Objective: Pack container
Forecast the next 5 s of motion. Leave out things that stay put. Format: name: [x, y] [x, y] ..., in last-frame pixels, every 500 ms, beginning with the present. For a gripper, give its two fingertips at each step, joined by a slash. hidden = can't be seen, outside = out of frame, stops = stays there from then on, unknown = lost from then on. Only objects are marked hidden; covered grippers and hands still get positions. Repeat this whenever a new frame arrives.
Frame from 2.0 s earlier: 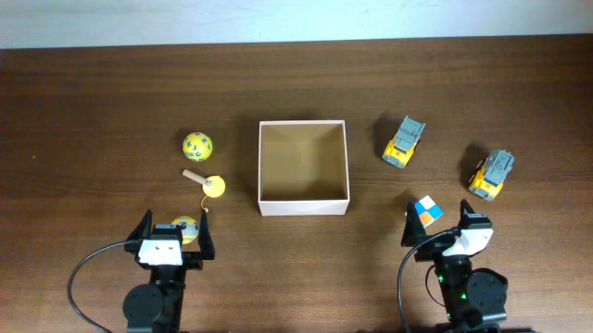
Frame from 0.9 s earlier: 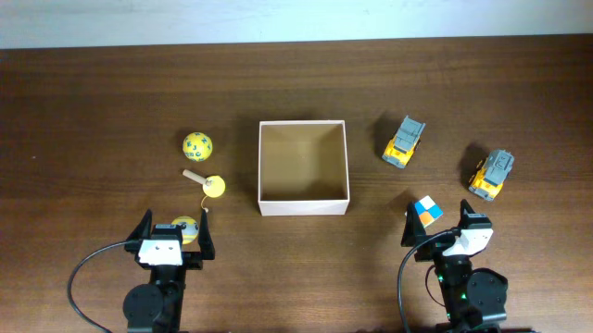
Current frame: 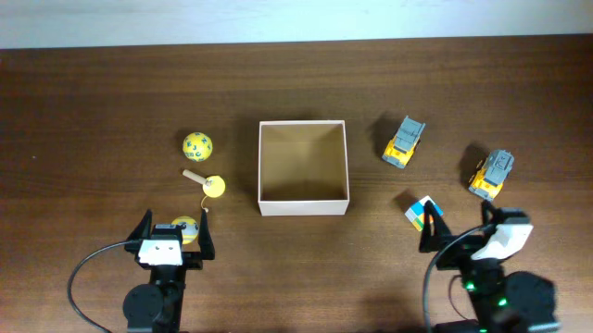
yellow and grey toy truck: [404, 142] [404, 142] [404, 142] [404, 142] [404, 142] [404, 142] [404, 142] [404, 142] [404, 142] [404, 134] [405, 126]
robot's right gripper: [427, 202]/[476, 202] [412, 140]/[462, 146] [384, 141]/[425, 154] [388, 127]/[425, 147] [383, 133]/[417, 155] [393, 132]/[429, 152] [390, 132]/[427, 149] [391, 134]/[417, 147] [396, 136]/[412, 145] stops

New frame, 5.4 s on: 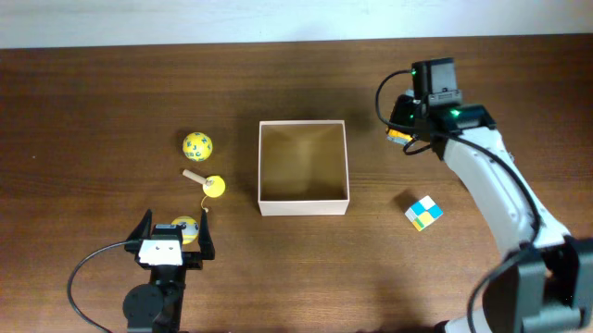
yellow and grey toy truck: [405, 118] [352, 123] [298, 149] [289, 155] [285, 155] [278, 161] stops
robot's right gripper: [398, 112]/[415, 117] [347, 119]/[364, 119] [283, 149]/[300, 145] [281, 153]/[297, 151] [279, 150]/[295, 149] [269, 160]/[286, 159] [265, 158]/[291, 156] [272, 155]/[291, 153] [291, 149]/[293, 149] [300, 152]/[302, 152] [298, 153]/[301, 153]

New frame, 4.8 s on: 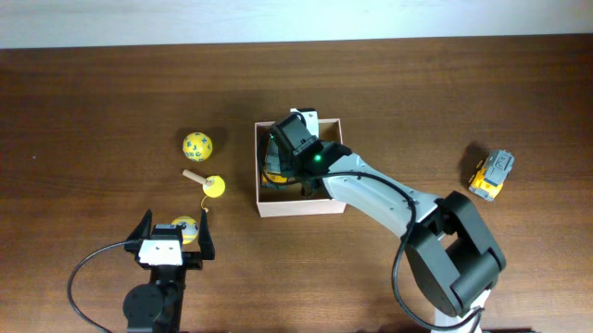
open white cardboard box: [299, 167] [299, 167] [299, 167] [299, 167] [298, 167] [298, 167] [297, 168] [304, 168] [313, 166] stops
robot's right gripper: [299, 152]/[301, 152] [296, 150]/[298, 149] [292, 150]/[295, 150] [287, 154]/[289, 154] [288, 159]/[290, 159] [286, 161]/[288, 161] [286, 160]/[289, 160] [321, 148]/[325, 149] [321, 151]/[325, 151] [301, 164]/[305, 164] [299, 160]/[303, 161]

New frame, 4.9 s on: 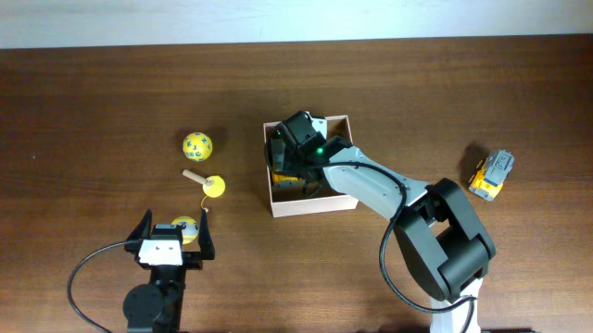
robot's right gripper: [300, 162]/[304, 162] [302, 159]/[306, 159] [317, 171]/[321, 171] [318, 179]/[322, 179] [315, 183]/[319, 184] [311, 177]/[315, 179] [313, 150]/[326, 151] [342, 121]/[387, 122] [468, 126]/[516, 150] [458, 156]/[497, 180] [484, 148]/[521, 175]

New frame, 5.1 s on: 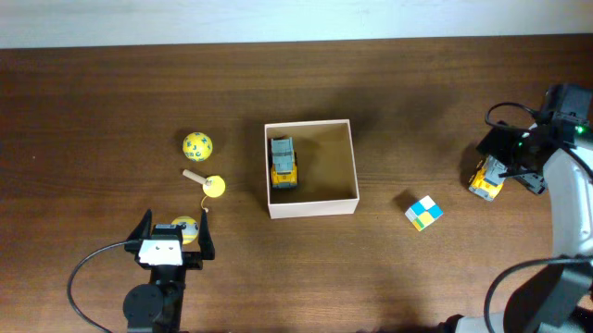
robot's right gripper: [484, 148]/[520, 175] [480, 151]/[516, 176] [475, 154]/[509, 178] [474, 155]/[507, 177] [477, 160]/[504, 178] [481, 162]/[500, 176] [480, 164]/[498, 176] [484, 154]/[502, 167] [481, 164]/[498, 177] [479, 165]/[497, 178] [480, 170]/[494, 180]

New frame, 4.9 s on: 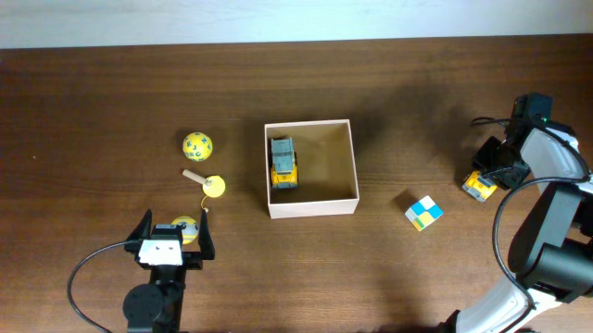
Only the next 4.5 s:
yellow and grey toy truck: [486, 177] [485, 178] [475, 139] [410, 121] [342, 129] [332, 146] [333, 154] [331, 157] [329, 160] [326, 163]
robot's right gripper: [480, 170]/[494, 180] [478, 171]/[492, 181] [473, 135]/[488, 144] [392, 107]/[407, 109] [320, 134]/[337, 130] [324, 147]/[342, 145] [322, 156]/[338, 155] [320, 156]/[337, 155] [318, 156]/[340, 154] [316, 157]/[343, 155]

